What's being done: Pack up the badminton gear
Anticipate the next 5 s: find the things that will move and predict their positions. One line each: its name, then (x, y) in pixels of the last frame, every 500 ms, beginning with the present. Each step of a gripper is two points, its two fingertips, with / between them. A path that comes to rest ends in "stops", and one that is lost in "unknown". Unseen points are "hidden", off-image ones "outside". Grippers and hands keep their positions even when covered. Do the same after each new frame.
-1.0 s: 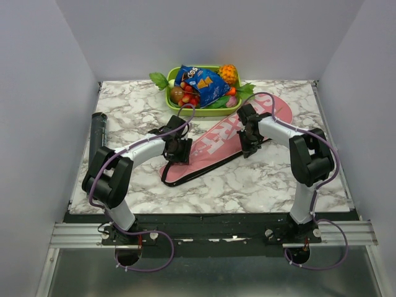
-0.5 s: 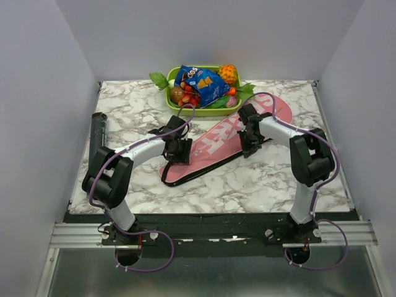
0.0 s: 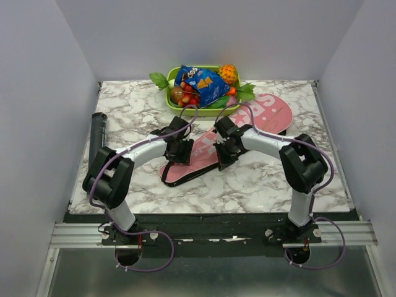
pink racket bag: (234, 135) (236, 137) (252, 140) (257, 140) (257, 140) (257, 140) (257, 140) (257, 140) (264, 148) (272, 157) (278, 163)
robot's left gripper: (180, 162)/(189, 164) (181, 163)/(190, 165) (175, 166)/(186, 168) (183, 182)/(193, 186) (185, 187)/(195, 191) (186, 188)/(195, 192) (185, 189)/(195, 193) (186, 189)/(196, 192) (188, 190)/(196, 192) (185, 190)/(192, 192) (183, 187)/(191, 189)
robot's right gripper: (219, 170)/(219, 170) (190, 188)/(190, 188) (208, 195)/(208, 195) (222, 192)/(225, 193) (225, 187)/(232, 186) (224, 190)/(231, 188) (221, 190)/(225, 188) (224, 189)/(224, 189) (204, 203)/(204, 203) (191, 205)/(191, 205) (191, 201)/(200, 201)

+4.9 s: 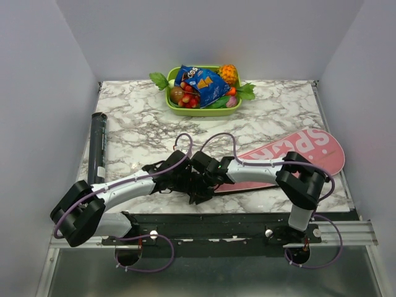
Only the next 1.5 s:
robot's left gripper: (183, 188)/(191, 189) (182, 179)/(194, 182) (171, 149)/(193, 155) (156, 134)/(178, 138)
robot's right gripper: (189, 203)/(195, 203) (197, 177)/(211, 175) (232, 141)/(254, 141) (249, 134)/(271, 138)

